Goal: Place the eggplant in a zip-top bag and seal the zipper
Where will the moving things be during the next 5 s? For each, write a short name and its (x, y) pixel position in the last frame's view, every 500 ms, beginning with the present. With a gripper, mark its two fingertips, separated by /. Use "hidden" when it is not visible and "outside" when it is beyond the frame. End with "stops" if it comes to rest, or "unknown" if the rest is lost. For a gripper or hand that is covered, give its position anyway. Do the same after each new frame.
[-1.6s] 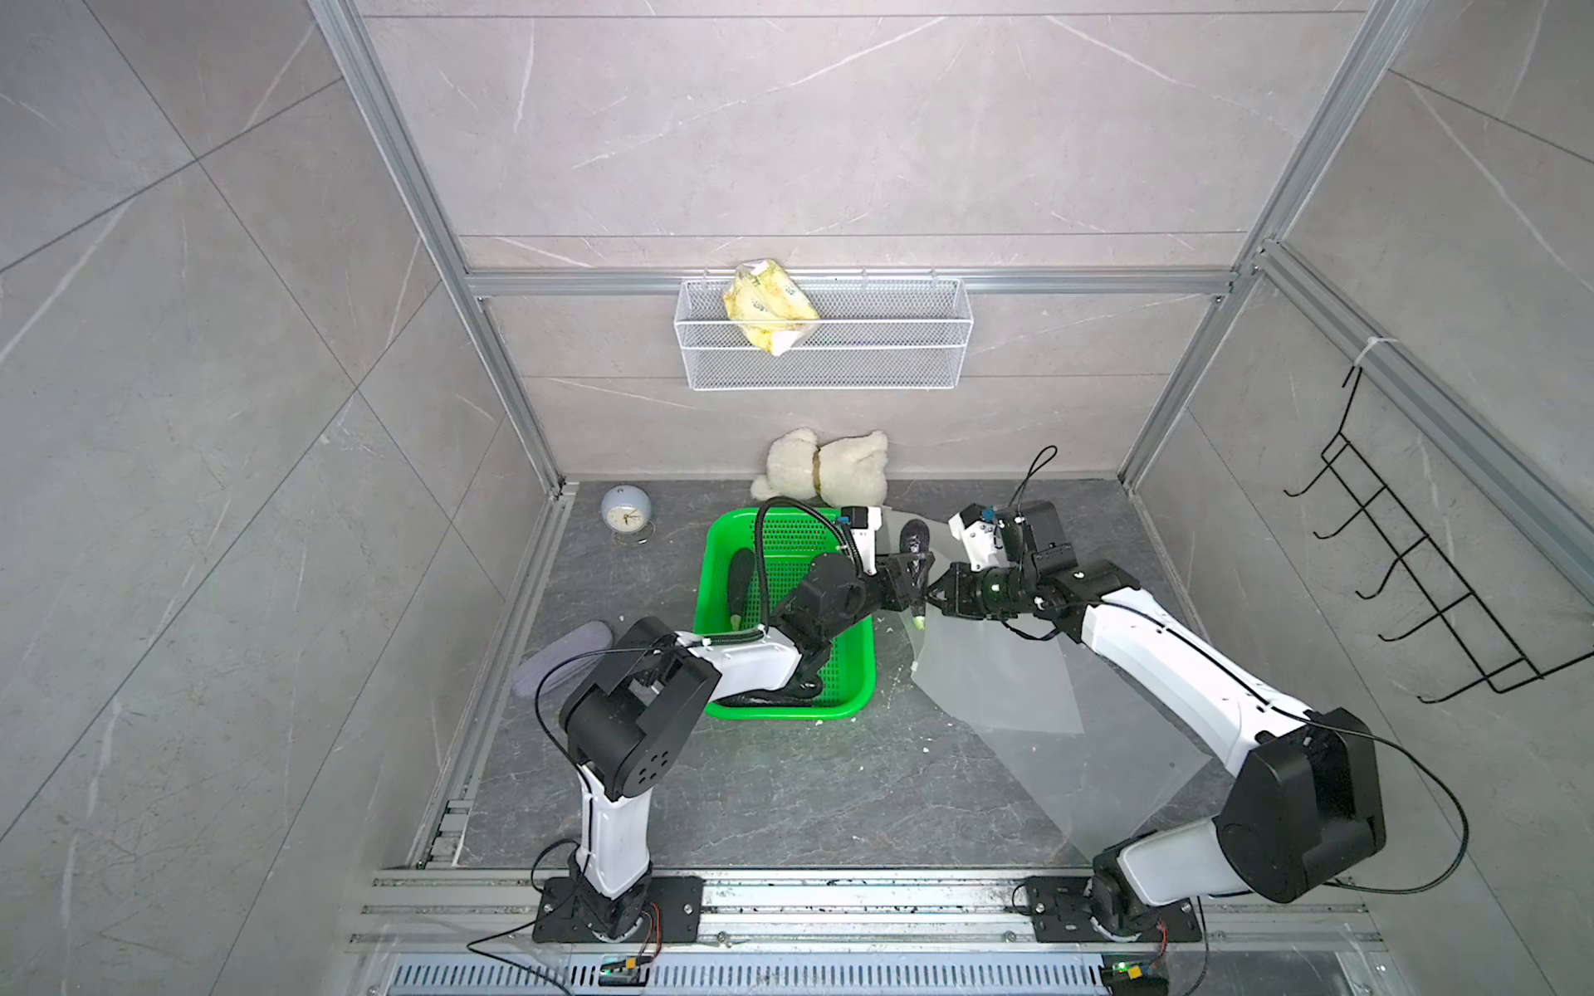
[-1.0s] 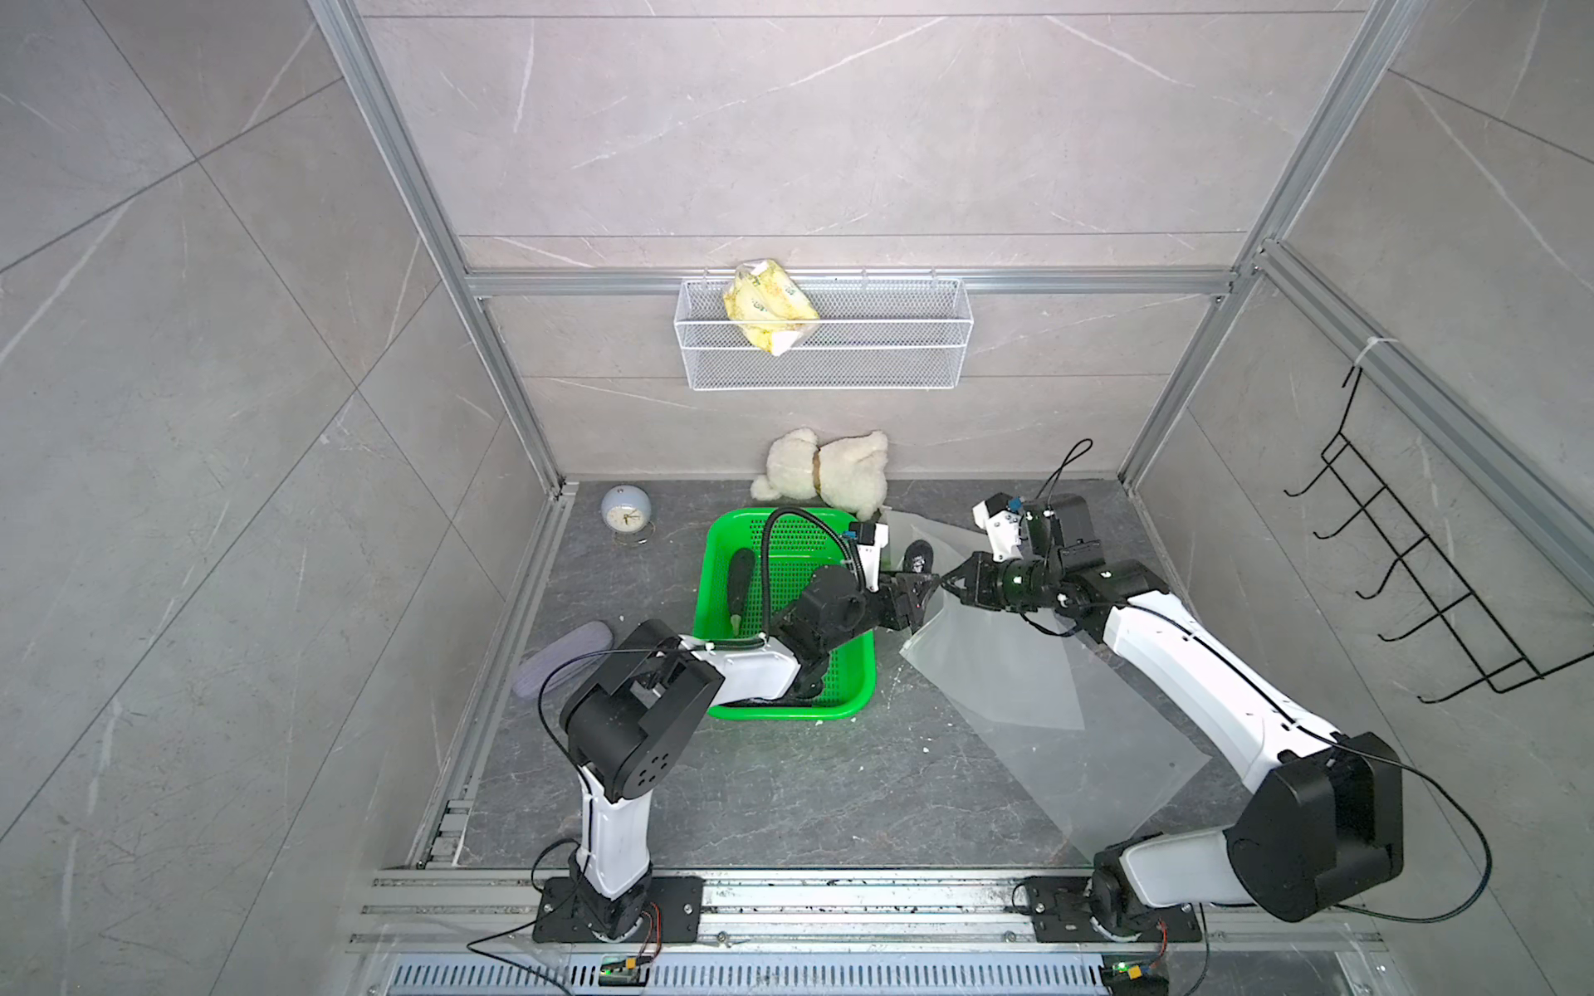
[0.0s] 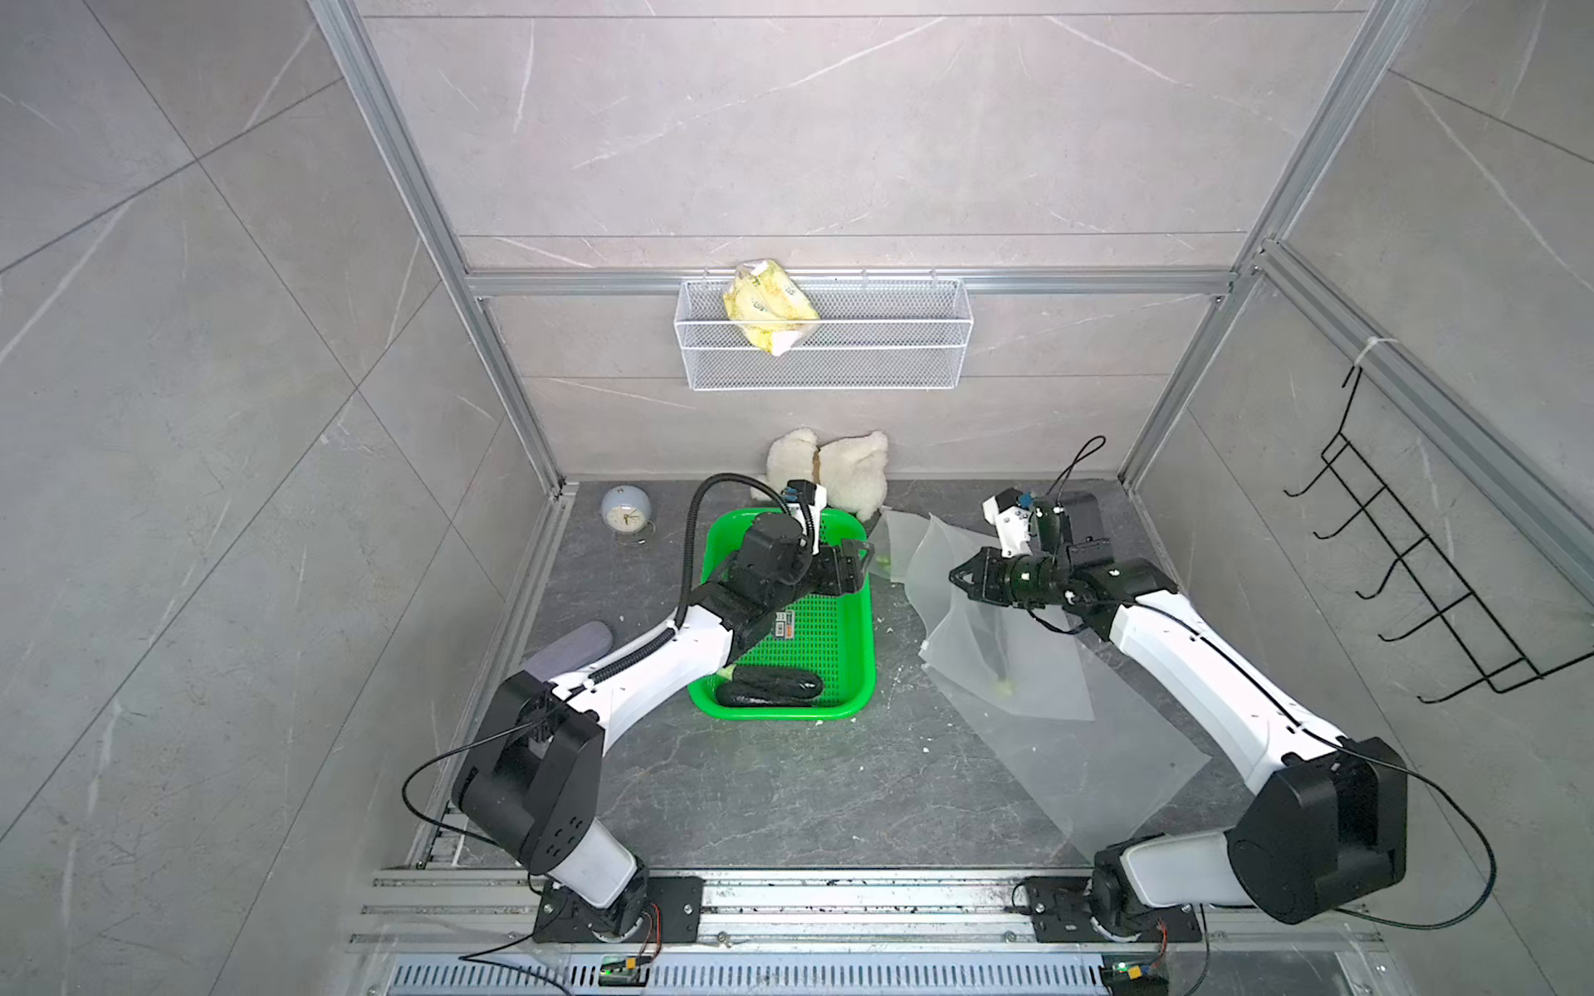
dark purple eggplant: hidden hidden (741, 588) (748, 590) (756, 590) (765, 578) (774, 567) (832, 537) (898, 539) (921, 551) (943, 575)
robot's left gripper: (829, 548)/(872, 550) (756, 562)/(803, 560) (733, 556)/(784, 557) (739, 569)/(781, 570) (746, 578)/(780, 578) (750, 582)/(772, 583) (757, 574)/(779, 573) (824, 518)/(845, 514) (899, 519)/(921, 517) (913, 535)/(934, 532) (914, 555)/(949, 550)

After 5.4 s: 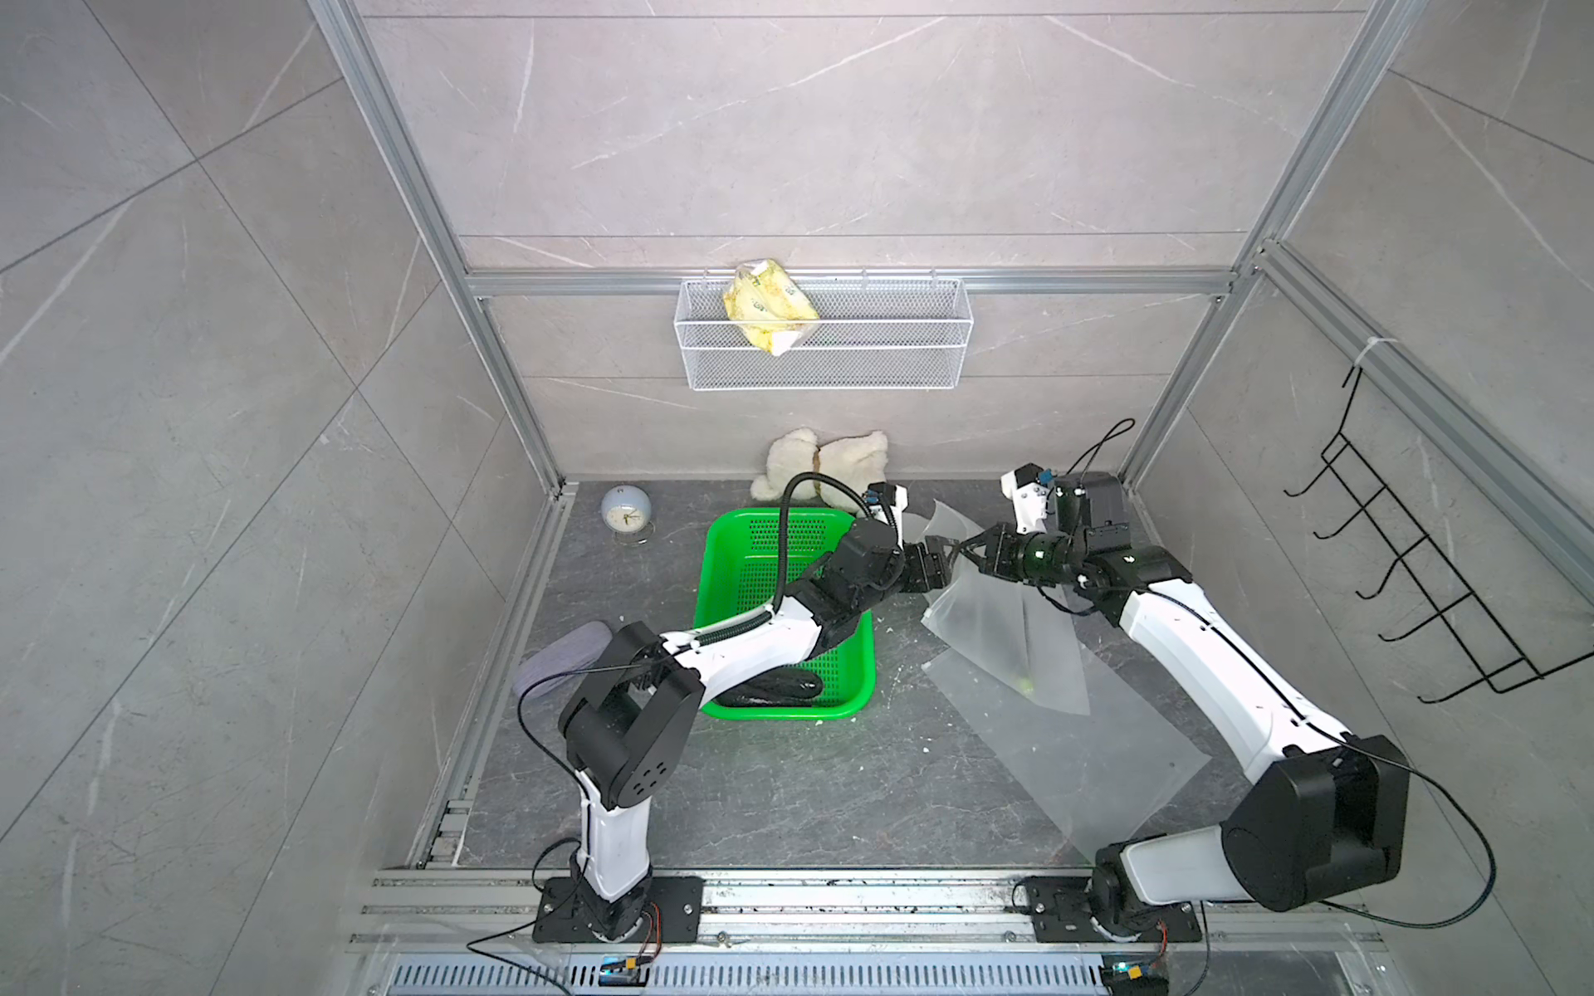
dark purple eggplant: (999, 647) (997, 642) (995, 637) (992, 633) (990, 631) (987, 628) (986, 627) (996, 631) (979, 647) (947, 640) (944, 640)
dark purple eggplant: (964, 598) (971, 605) (978, 612) (981, 615) (981, 615) (981, 615) (981, 615) (987, 621) (974, 640) (949, 632) (947, 632)
translucent zip-top bag: (1004, 615) (1003, 605) (1002, 594) (1000, 588) (997, 584) (994, 581) (994, 580) (1000, 586) (974, 600) (954, 585) (949, 595)
robot's left gripper: (915, 548)/(959, 546) (892, 529)/(934, 529) (894, 566)/(926, 574) (933, 585)/(957, 598) (936, 574)/(951, 581) (937, 576)/(952, 583) (945, 577)/(949, 578) (946, 586)/(947, 587) (916, 561)/(917, 562) (921, 529)/(921, 530) (923, 555)/(923, 556)
robot's right gripper: (962, 548)/(962, 548) (974, 540)/(974, 540) (981, 526)/(981, 526) (988, 515)/(988, 515) (985, 517)/(985, 517) (986, 516)/(986, 516) (986, 518)/(986, 518) (983, 527)/(989, 532) (972, 537)/(980, 537) (969, 516)/(977, 509) (956, 540)/(957, 525)

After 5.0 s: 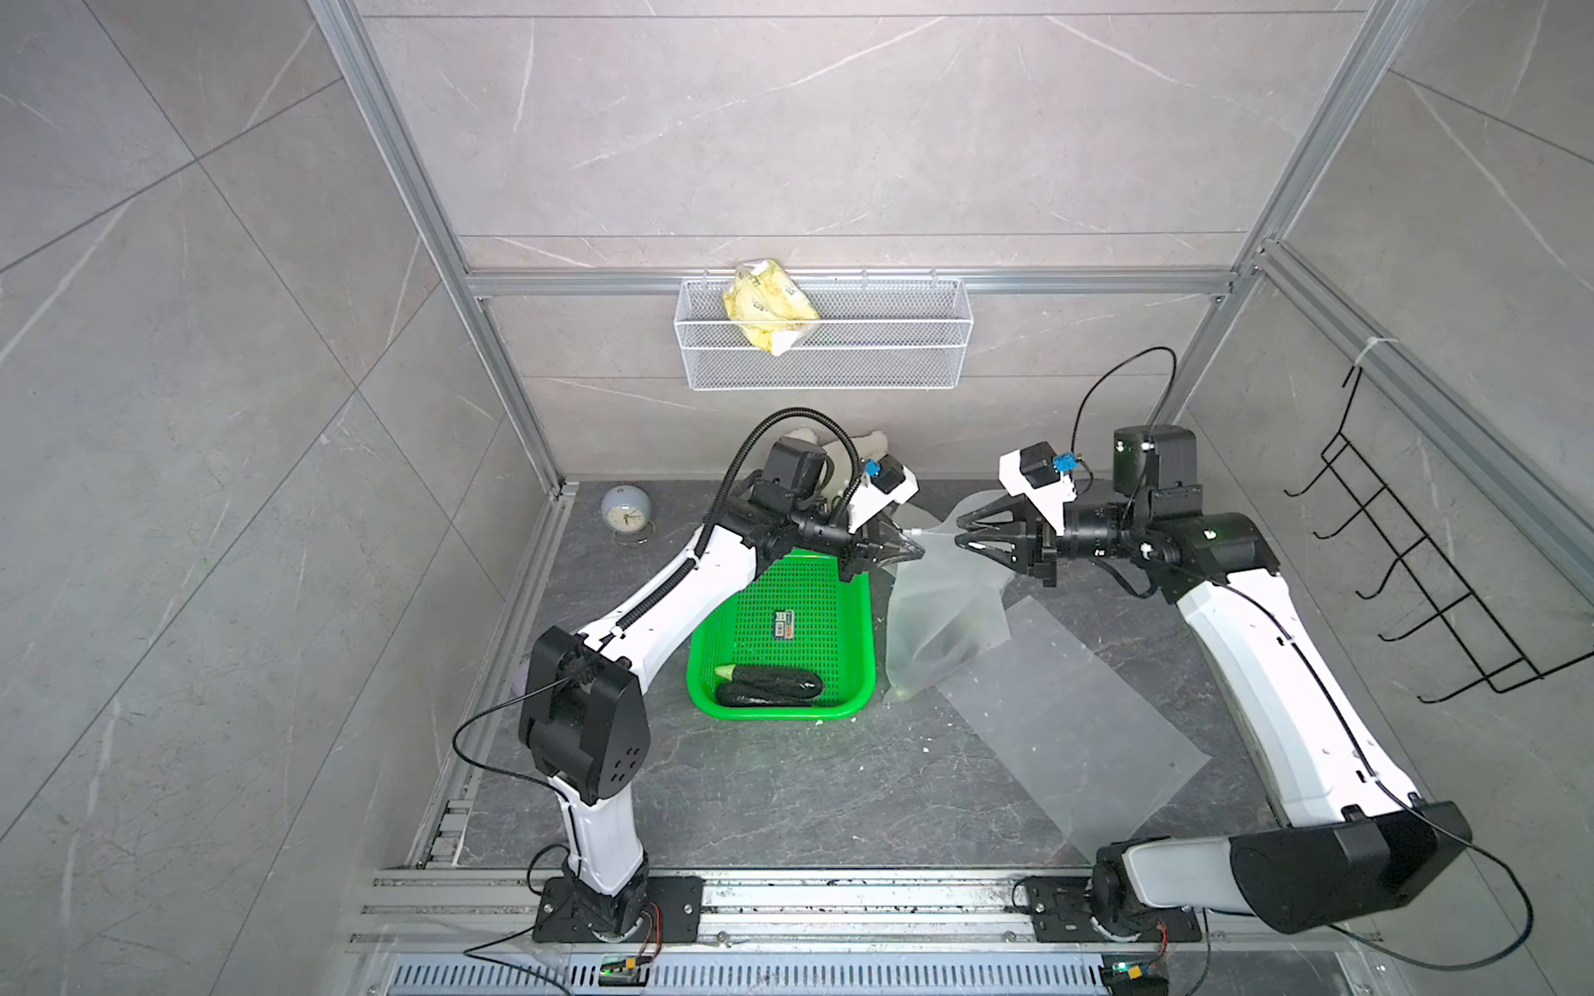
translucent zip-top bag: (949, 595) (943, 625) (939, 629) (939, 627) (938, 627) (937, 627) (935, 625) (933, 622) (927, 618) stops
robot's left gripper: (923, 555)/(923, 555) (932, 594)/(932, 595) (929, 595)/(929, 596) (928, 590)/(928, 591) (922, 590)/(922, 591) (911, 586)/(911, 587) (904, 577)/(904, 578) (888, 566)/(888, 567) (867, 552)/(867, 553) (852, 535)/(853, 536) (851, 532)/(851, 533)
robot's right gripper: (956, 540)/(957, 525) (934, 573)/(933, 554) (930, 582)/(930, 562) (921, 587)/(920, 570) (919, 582)/(919, 577) (919, 580)/(919, 577) (927, 570)/(927, 567) (937, 563)/(937, 561) (951, 565)/(952, 563) (982, 569)/(983, 567) (1005, 568)/(1006, 566)

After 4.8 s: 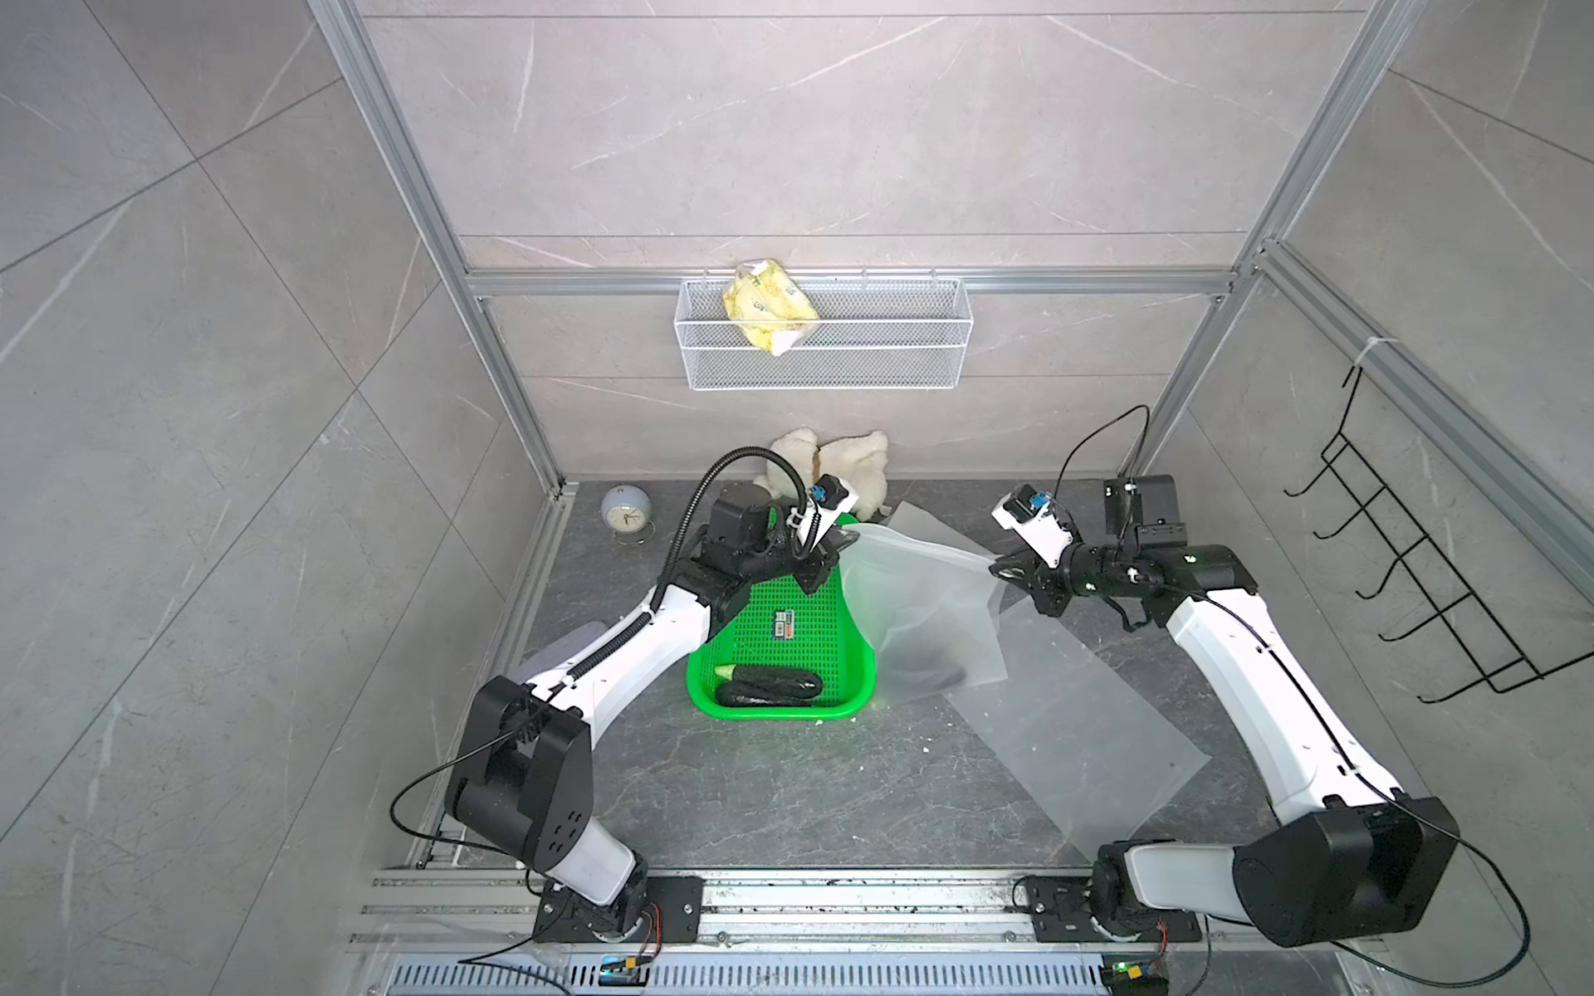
dark purple eggplant: (919, 635) (917, 632) (914, 625) (936, 635) (951, 642) (958, 633) (964, 623) (980, 600) (1039, 523) (1021, 525) (1031, 548)
dark purple eggplant: (921, 627) (919, 625) (917, 618) (939, 627) (954, 635) (961, 625) (968, 615) (986, 592) (1046, 515) (1029, 518) (1036, 540)
translucent zip-top bag: (924, 608) (921, 605) (909, 590) (929, 605) (947, 625) (961, 606) (975, 588) (998, 558) (1059, 483) (1036, 491) (1041, 525)
robot's left gripper: (850, 533)/(851, 534) (846, 530)/(847, 531) (829, 525)/(830, 526) (864, 539)/(865, 540) (901, 566)/(902, 567) (901, 564)/(901, 565) (892, 541)/(904, 569) (863, 516)/(888, 551) (853, 528)/(881, 559) (846, 544)/(874, 572) (846, 545)/(874, 572)
robot's right gripper: (995, 569)/(996, 567) (1010, 571)/(1012, 569) (1017, 577)/(1026, 567) (997, 554)/(1008, 533) (962, 564)/(968, 541) (950, 578)/(952, 569) (958, 563)/(958, 563) (1040, 505)/(1040, 505) (1092, 426)/(1092, 426) (1070, 442)/(1070, 442) (1065, 509)/(1065, 509)

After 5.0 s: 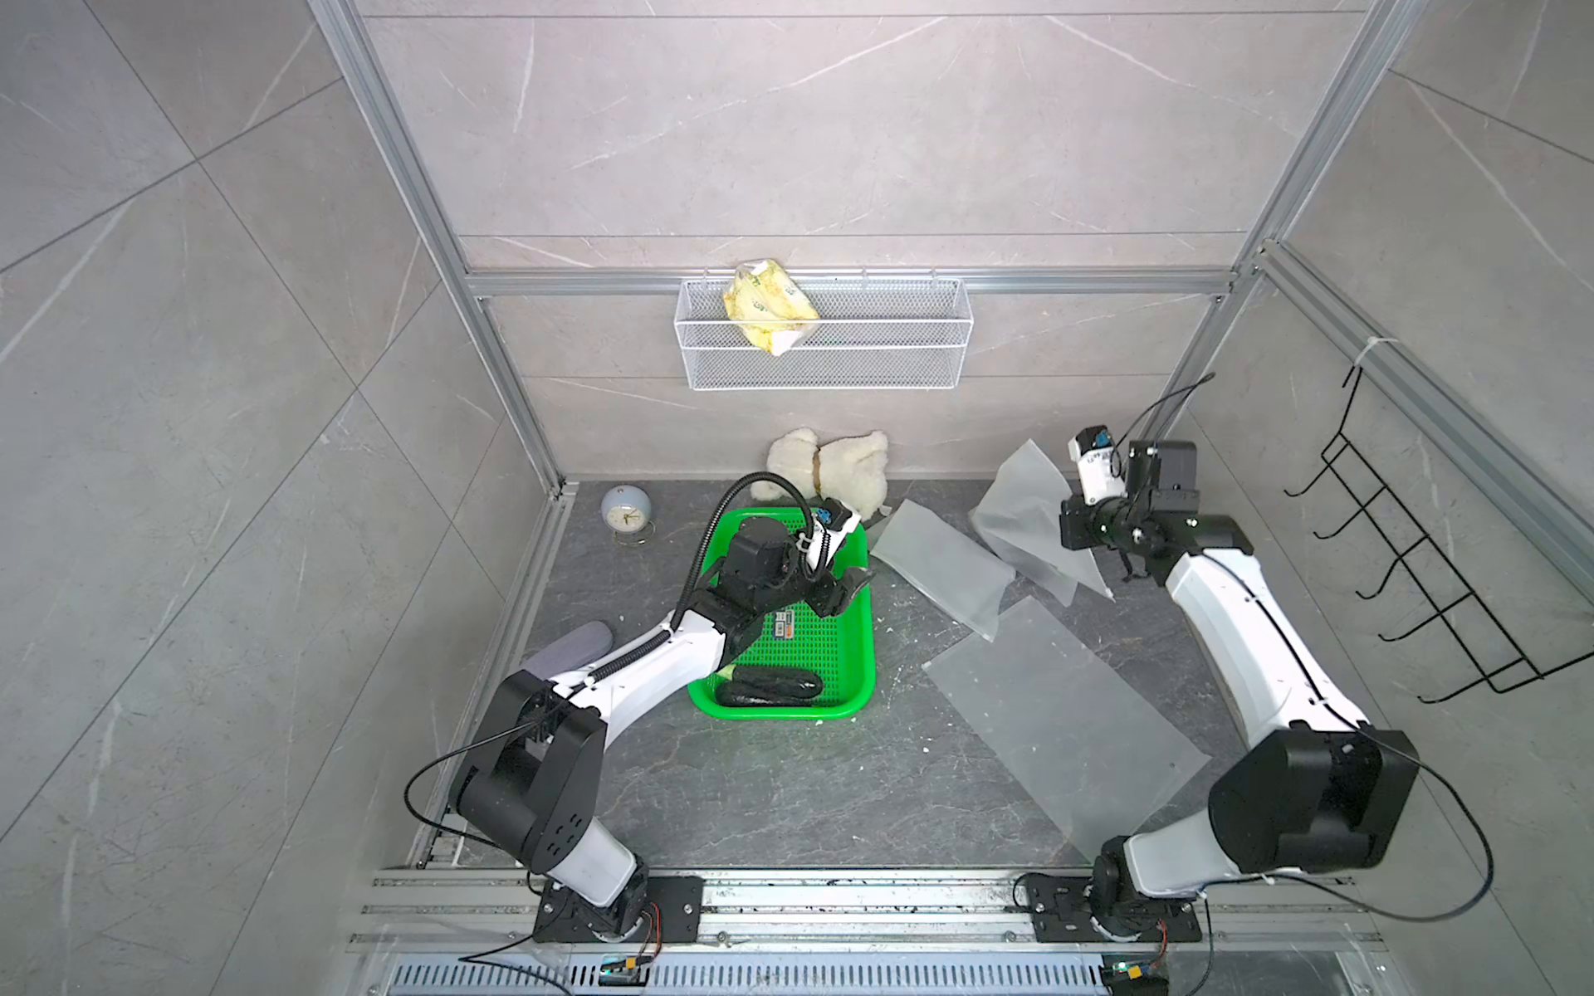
translucent zip-top bag: (1041, 525) (1036, 530) (1041, 537) (1049, 551) (1049, 563) stops
robot's right gripper: (1065, 508)/(1065, 508) (1052, 534)/(1052, 534) (1056, 553)/(1060, 551) (1027, 591)/(1053, 579) (973, 613)/(1002, 599) (939, 637)/(971, 635) (942, 640)/(973, 650) (944, 640)/(972, 651) (970, 665)/(973, 666) (961, 682)/(961, 682) (946, 672)/(946, 672)

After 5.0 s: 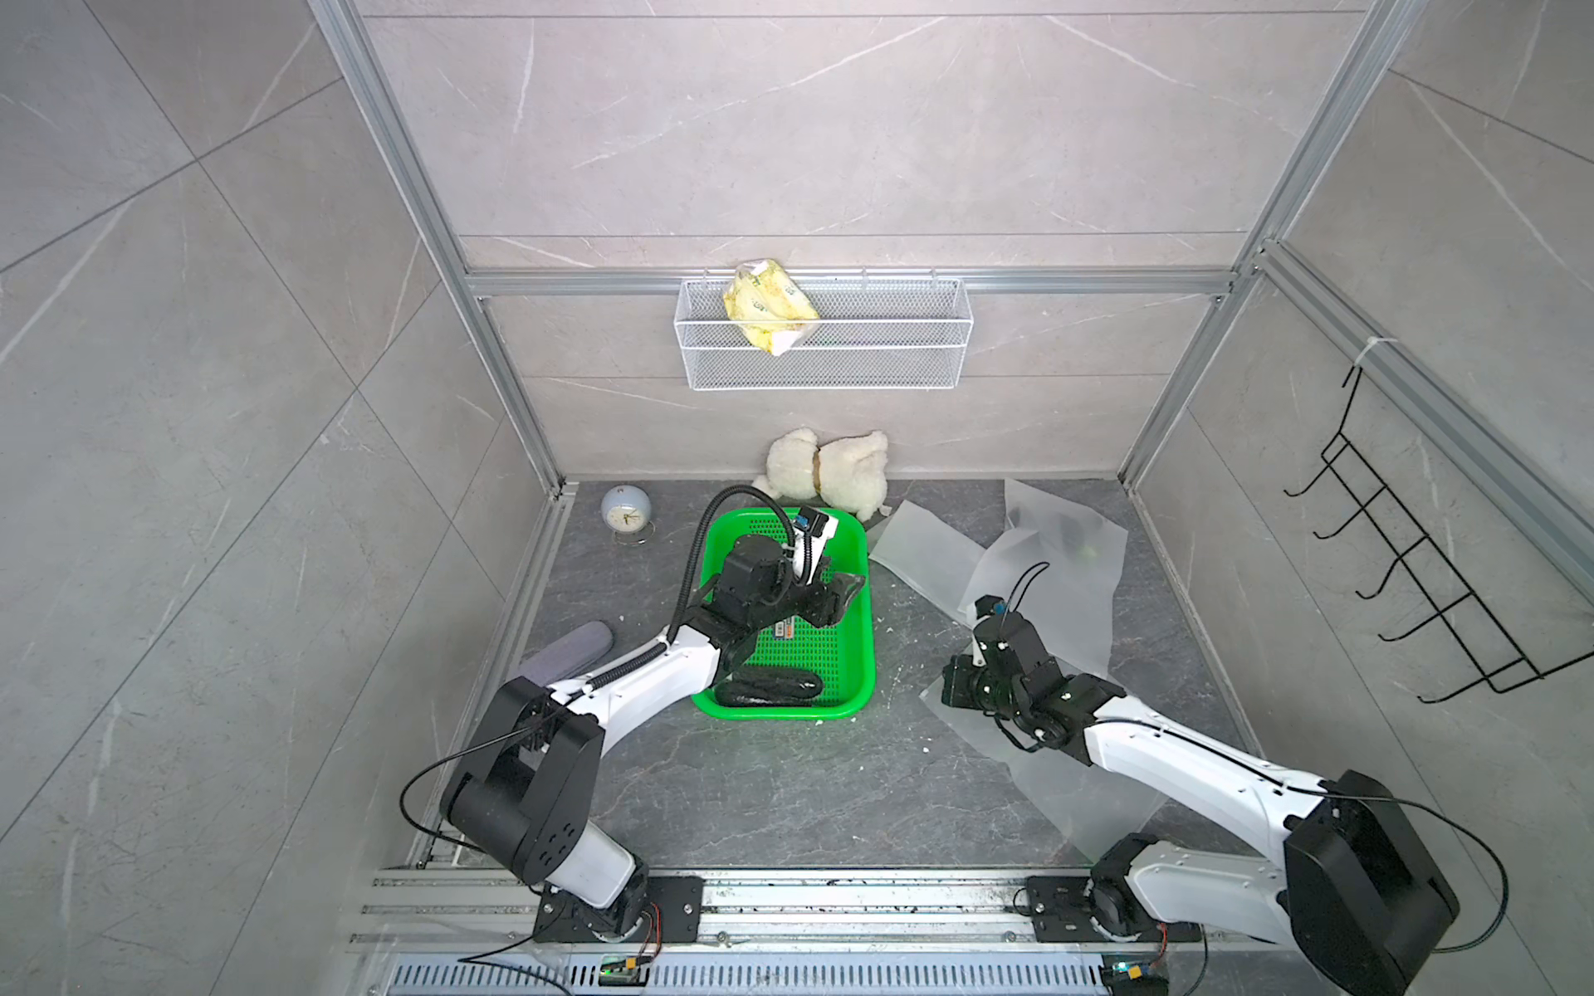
translucent zip-top bag: (1061, 737) (1063, 735) (1064, 736) (1065, 740) (1056, 746) (1028, 731) (991, 702) (971, 677) stops
robot's left gripper: (831, 562)/(863, 580) (832, 563)/(864, 581) (832, 563)/(864, 580) (830, 562)/(863, 580) (829, 567)/(861, 584) (842, 561)/(873, 578) (872, 577)/(901, 590) (880, 574)/(908, 587) (899, 573)/(924, 582) (921, 593)/(941, 596) (933, 600)/(949, 603)
robot's right gripper: (946, 672)/(946, 672) (933, 663)/(961, 669) (941, 664)/(969, 671) (965, 676)/(966, 676) (956, 684)/(956, 684) (935, 671)/(935, 671) (928, 654)/(928, 654) (944, 641)/(944, 641) stops

